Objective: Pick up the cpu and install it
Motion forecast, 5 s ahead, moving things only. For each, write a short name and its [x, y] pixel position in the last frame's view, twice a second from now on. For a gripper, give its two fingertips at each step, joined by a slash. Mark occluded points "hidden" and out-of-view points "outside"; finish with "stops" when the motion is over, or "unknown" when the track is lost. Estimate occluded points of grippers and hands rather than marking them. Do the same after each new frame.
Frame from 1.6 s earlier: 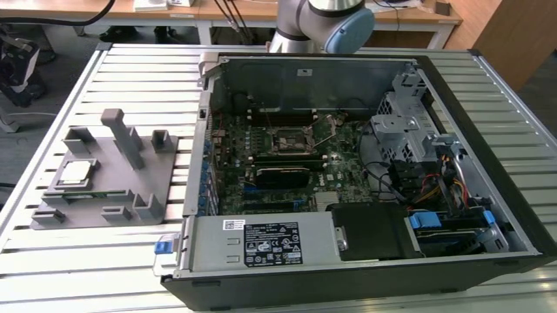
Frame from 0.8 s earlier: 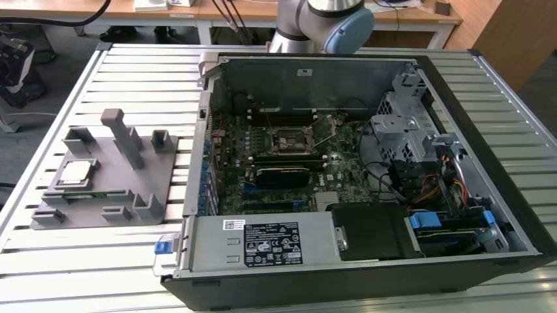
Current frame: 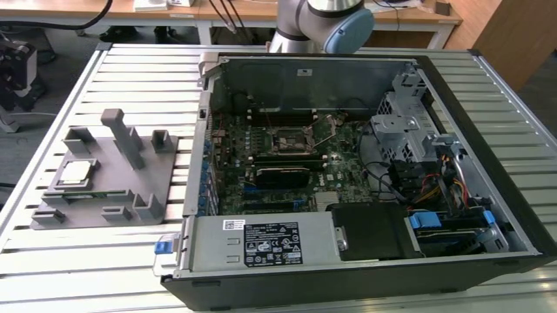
gripper: [28, 112]/[19, 112] [39, 116]/[15, 116] [48, 119]/[11, 119] [52, 122]/[13, 123] [55, 127]/[16, 128] [57, 131]/[19, 133] [59, 135]/[21, 136] [62, 138]/[25, 140] [64, 141]/[27, 143] [66, 143]/[29, 145] [70, 146]/[29, 148]

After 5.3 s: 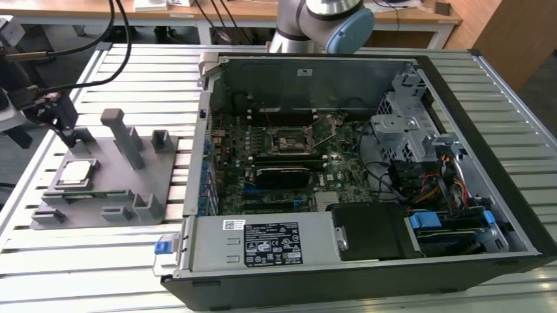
gripper: [71, 148]/[31, 150] [72, 150]/[33, 152] [73, 151]/[34, 153] [74, 152]/[35, 154] [75, 154]/[36, 156] [77, 156]/[38, 158] [79, 159]/[41, 161] [81, 162]/[43, 164] [82, 164]/[45, 166] [84, 167]/[47, 169] [86, 168]/[49, 170]

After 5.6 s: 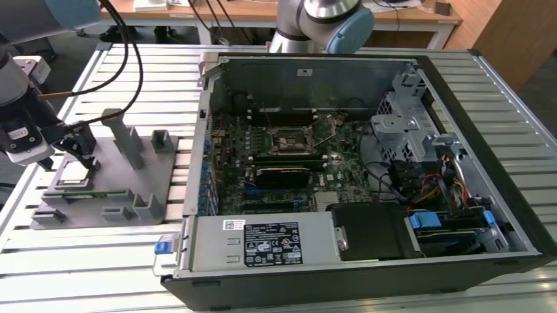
gripper: [88, 170]/[52, 172] [89, 171]/[54, 173] [90, 172]/[55, 174] [91, 173]/[56, 175] stops

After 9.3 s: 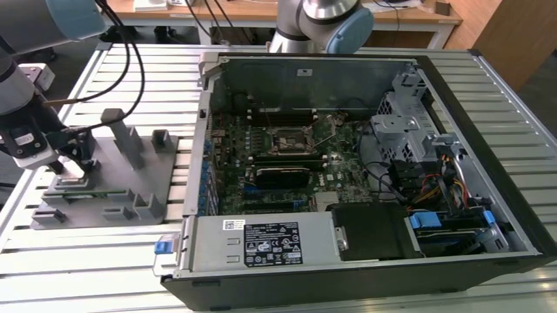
silver square CPU: [73, 169] [70, 166] [67, 163] [64, 159] [61, 156] [58, 152] [54, 149] [51, 146] [48, 142] [44, 139] [41, 136]
gripper: [86, 175]/[62, 176] [84, 172]/[59, 174] [82, 169]/[56, 171] [78, 165]/[52, 166] [75, 161]/[49, 162] [73, 158]/[46, 159] [70, 155]/[43, 156] [67, 150]/[39, 152] [65, 147]/[37, 149] [62, 144]/[34, 145] [59, 140]/[30, 141]

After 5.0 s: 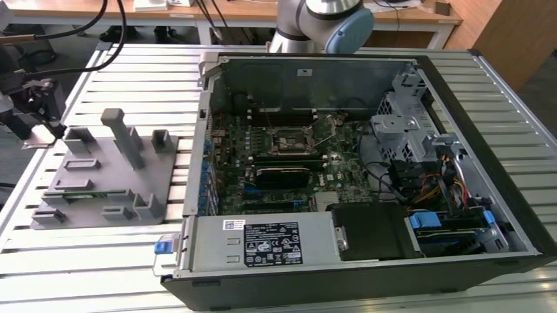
silver square CPU: [41, 136] [38, 132] [34, 129] [31, 125] [27, 122] [23, 118] [20, 114] [16, 109] [13, 105] [10, 101] [8, 98]
gripper: [59, 140]/[30, 141] [57, 138]/[28, 139] [55, 134]/[25, 136] [52, 131]/[22, 132] [49, 126]/[18, 128] [46, 123]/[15, 124] [43, 119]/[11, 120] [39, 114]/[7, 115] [36, 109]/[3, 110] [32, 104]/outside [30, 101]/outside

